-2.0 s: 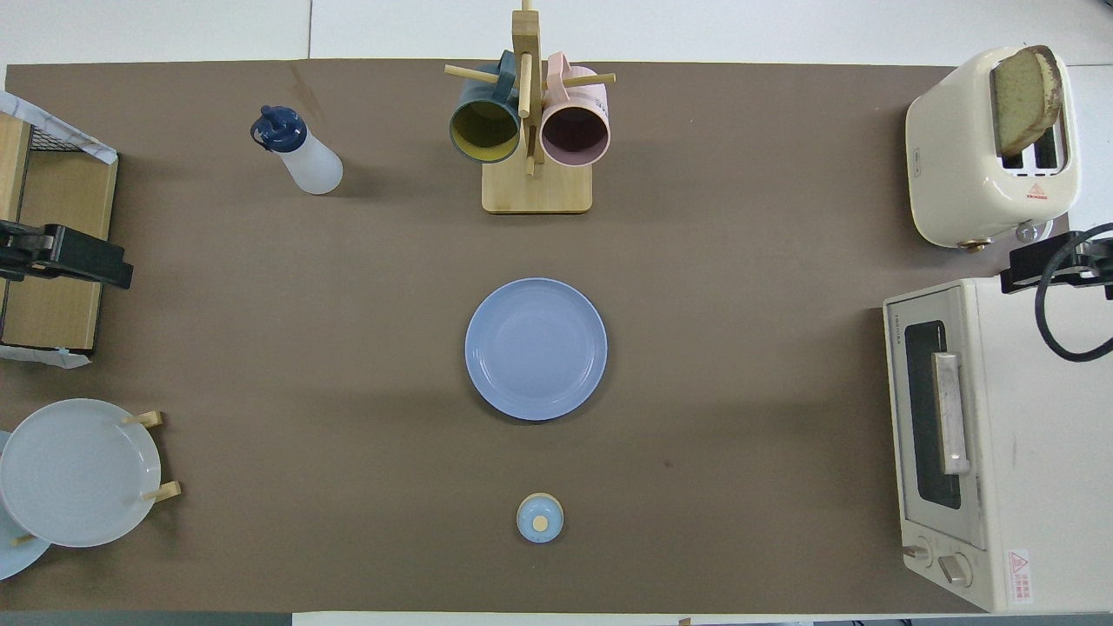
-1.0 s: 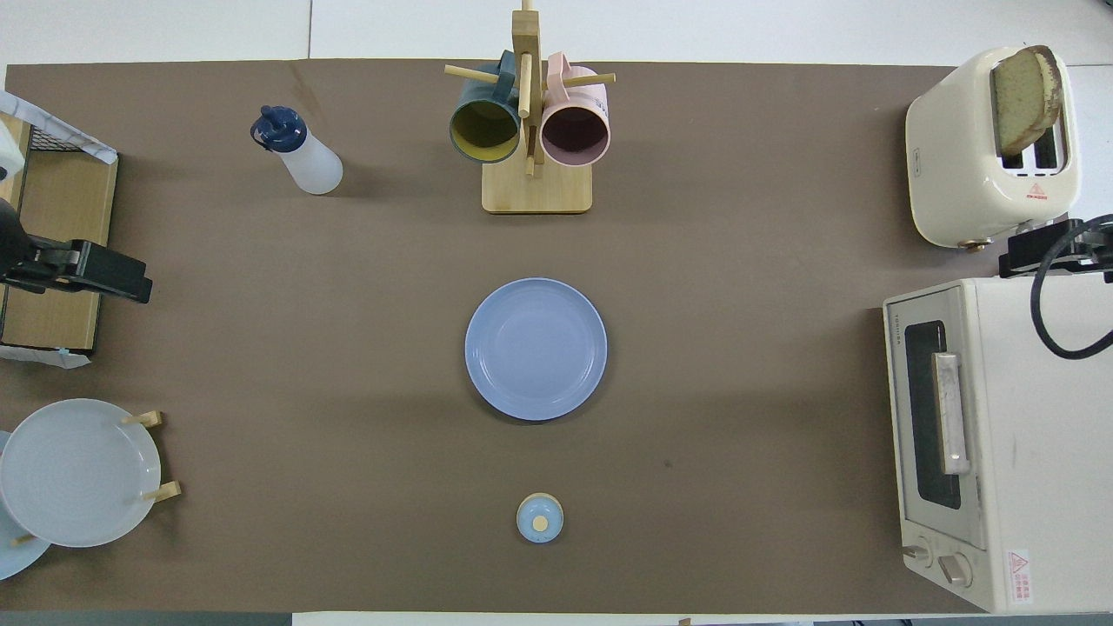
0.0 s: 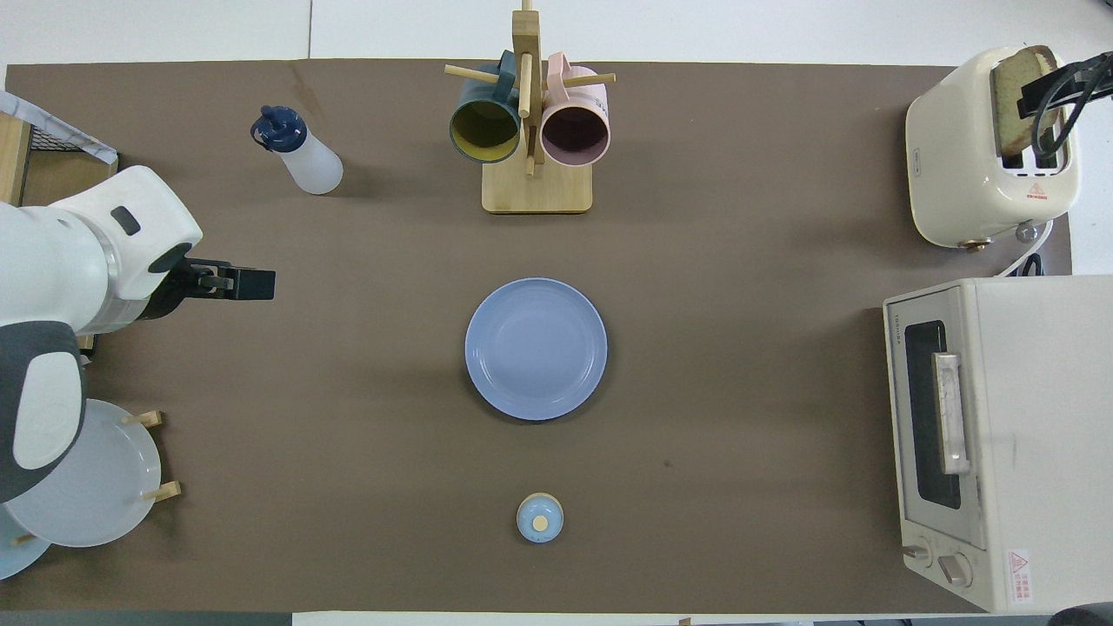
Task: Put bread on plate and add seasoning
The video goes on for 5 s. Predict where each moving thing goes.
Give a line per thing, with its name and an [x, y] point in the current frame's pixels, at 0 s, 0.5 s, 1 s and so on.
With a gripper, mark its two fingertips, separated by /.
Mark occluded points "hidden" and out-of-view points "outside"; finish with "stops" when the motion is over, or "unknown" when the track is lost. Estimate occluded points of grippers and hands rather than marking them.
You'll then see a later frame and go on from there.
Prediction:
slice of bread: [1024, 103] [1024, 103] [1024, 103] [1032, 102] [988, 94] [849, 223] [679, 317] [556, 353] [497, 342] [495, 336] [504, 327]
robot's left gripper: [262, 279]/[179, 270] [305, 276]/[233, 267] [333, 266]/[268, 259] [340, 228]/[278, 224] [343, 201]/[281, 197] [328, 174]/[265, 172] [331, 151]/[269, 149] [332, 143]/[271, 142] [331, 142]/[274, 141] [317, 136]/[282, 136] [300, 123]/[272, 123]
robot's right gripper: outside/[1027, 106] [1100, 81]/[1015, 102] [1060, 98]/[1017, 111] [1065, 106]/[1057, 109] [1036, 95]/[1029, 99] [891, 229]/[884, 230] [704, 344]/[699, 344] [584, 376]/[579, 376] [498, 378]/[493, 378] [511, 363]/[507, 363] [524, 351]/[519, 351]

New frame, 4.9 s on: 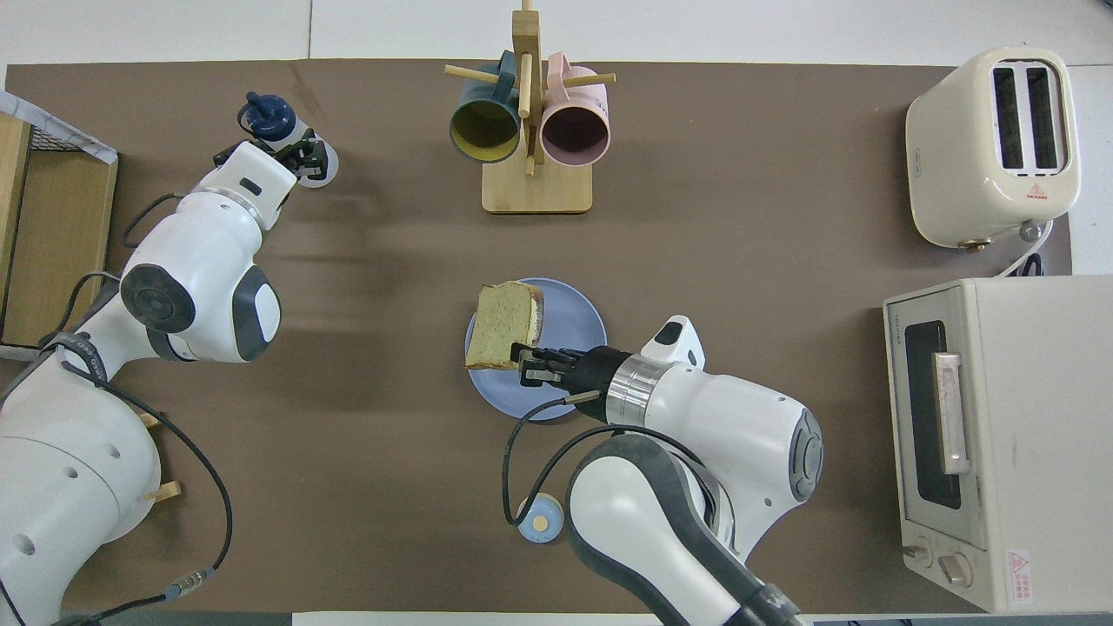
slice of bread: [504, 325] [504, 330] [503, 335] [505, 337] [518, 336] [530, 337] [539, 342] [548, 346] stops
squeeze bottle with blue cap: [290, 143] [275, 122] [262, 112] [258, 119] [259, 145] [247, 184] [228, 229] [232, 275] [267, 312] [296, 358] [316, 386]
robot's left gripper: [308, 130]/[280, 130] [292, 112]/[263, 112] [278, 105]/[247, 105] [274, 109]/[242, 109] [285, 138]/[251, 134] [268, 181]/[232, 173] [252, 238]/[220, 221] [260, 288]/[233, 264] [294, 330]/[273, 300] [309, 376]/[294, 342] [330, 410]/[319, 374]
robot's right gripper: [522, 352]/[518, 353] [521, 356]/[517, 356] [518, 365]/[513, 365] [521, 365]/[517, 365] [532, 364]/[509, 366] [561, 358]/[509, 359] [578, 341]/[526, 345] [605, 324]/[553, 329] [659, 290]/[608, 308] [738, 255]/[690, 282] [782, 265]/[725, 290]

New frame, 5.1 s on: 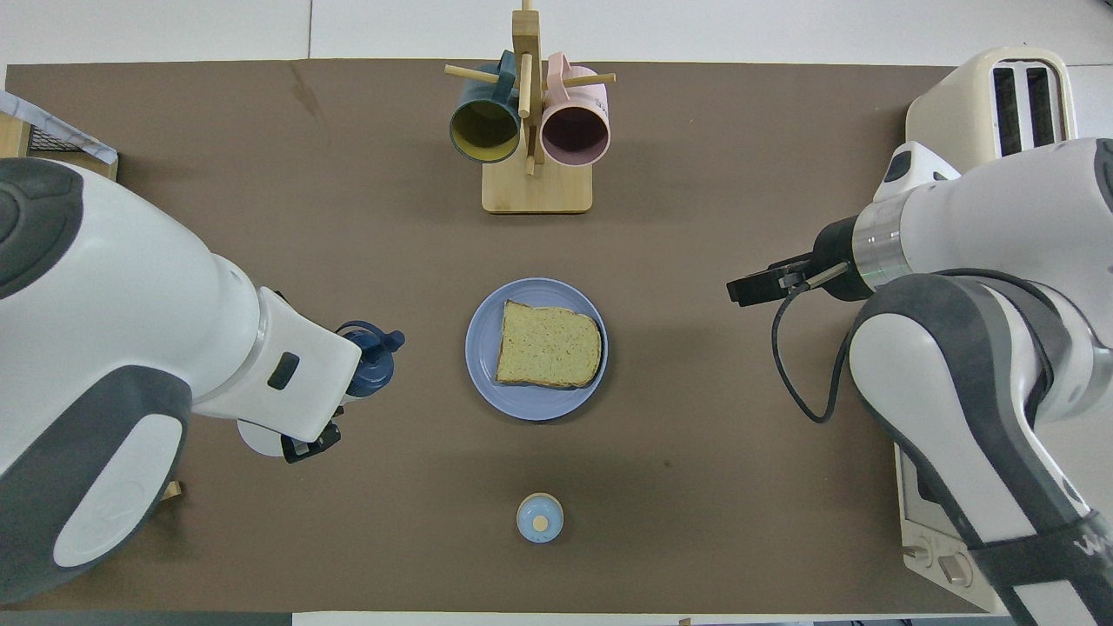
squeeze bottle with blue cap: [322, 393] [330, 398] [351, 407] stops
robot's left gripper: [331, 411]/[320, 374] [339, 415]/[329, 378] [352, 424]/[345, 385] [360, 428]/[355, 389] stops
robot's right gripper: [794, 271]/[733, 292] [761, 312]/[693, 317] [622, 361]/[547, 362] [473, 384]/[406, 389] [477, 348]/[417, 350] [467, 350]/[413, 352] [463, 370]/[417, 372] [459, 374]/[420, 376] [456, 374]/[424, 376] [446, 374]/[435, 374] [448, 372]/[438, 373]

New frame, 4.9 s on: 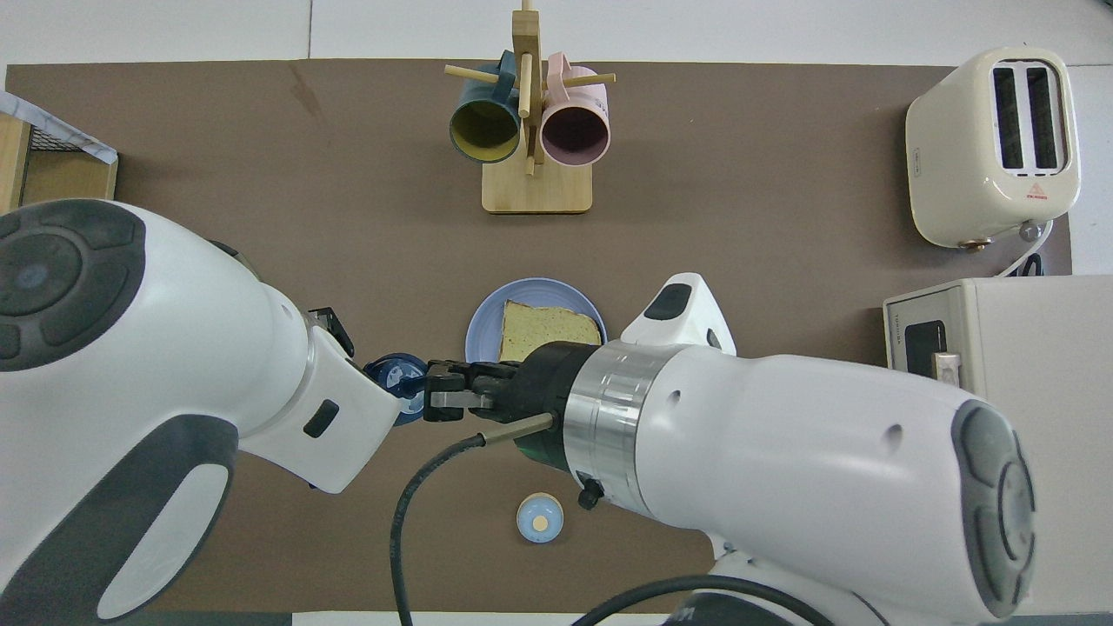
squeeze bottle with blue cap: [358, 410] [361, 410] [362, 410] [362, 410] [362, 410] [364, 412] [375, 422] [384, 433] [388, 432] [424, 416] [462, 403]
robot's left gripper: [361, 428]/[357, 389] [362, 426]/[358, 386] [365, 427]/[360, 387] [364, 427]/[359, 387] [363, 426]/[359, 387] [366, 425]/[359, 387] [382, 438]/[371, 400] [391, 445]/[380, 407] [384, 441]/[376, 408] [425, 423]/[420, 392] [451, 411]/[448, 382]
robot's right gripper: [447, 372]/[437, 373] [456, 357]/[452, 358] [467, 350]/[449, 351] [563, 333]/[476, 341] [808, 283]/[725, 296] [997, 301]/[905, 306] [1033, 291]/[939, 293] [1065, 290]/[968, 291] [1079, 290]/[979, 291] [1096, 287]/[994, 287] outside/[1044, 291]

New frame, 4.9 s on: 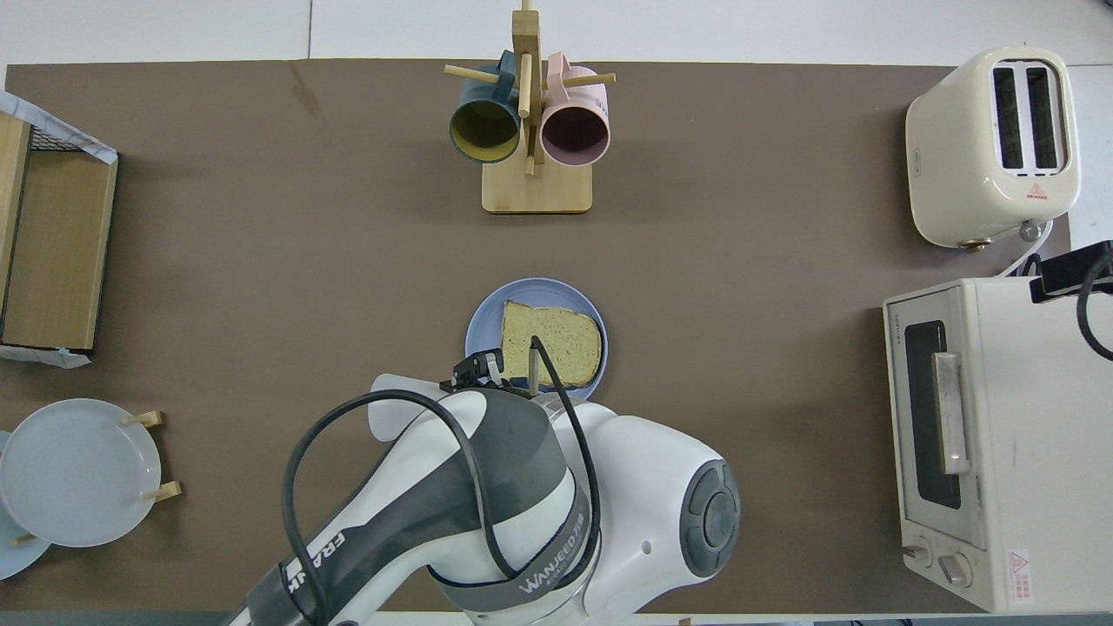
squeeze bottle with blue cap: [461, 407] [467, 380] [466, 362] [457, 348] [444, 335] [422, 316] [414, 308] [440, 329] [456, 350] [401, 305] [403, 303]
robot's left gripper: [451, 414]/[447, 385] [459, 384]/[458, 357] [454, 366]/[454, 340] [442, 348]/[443, 323] [435, 343]/[437, 319] [403, 312]/[405, 287] [389, 300]/[391, 276] [431, 330]/[435, 306] [443, 349]/[448, 325] [384, 301]/[386, 277] [390, 301]/[393, 277]

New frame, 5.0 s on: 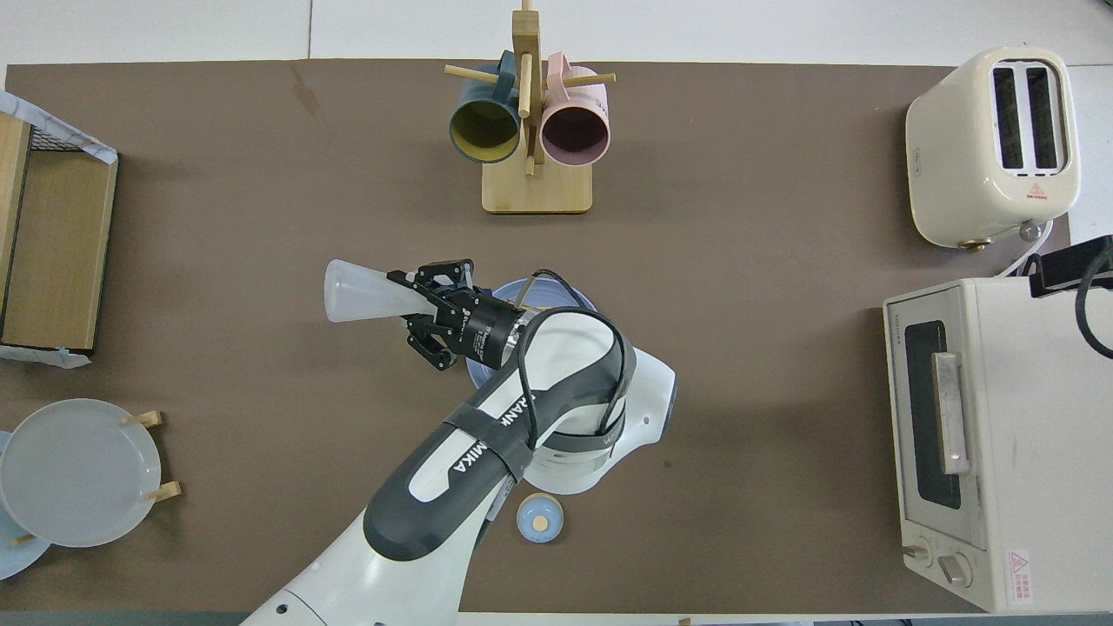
squeeze bottle with blue cap: [403, 303] [452, 343] [421, 321] [403, 304] [434, 322] [447, 317] [397, 309] [332, 299] [273, 282] [235, 261] [214, 237]
robot's left gripper: [390, 301]/[393, 277] [446, 348]/[452, 324] [408, 324]/[412, 299] [378, 298]/[381, 273] [419, 324]/[419, 301] [434, 322]/[430, 299] [390, 311]/[378, 285] [356, 305]/[337, 279] [285, 290]/[260, 264] [251, 277]/[226, 254] [233, 247]/[206, 228]

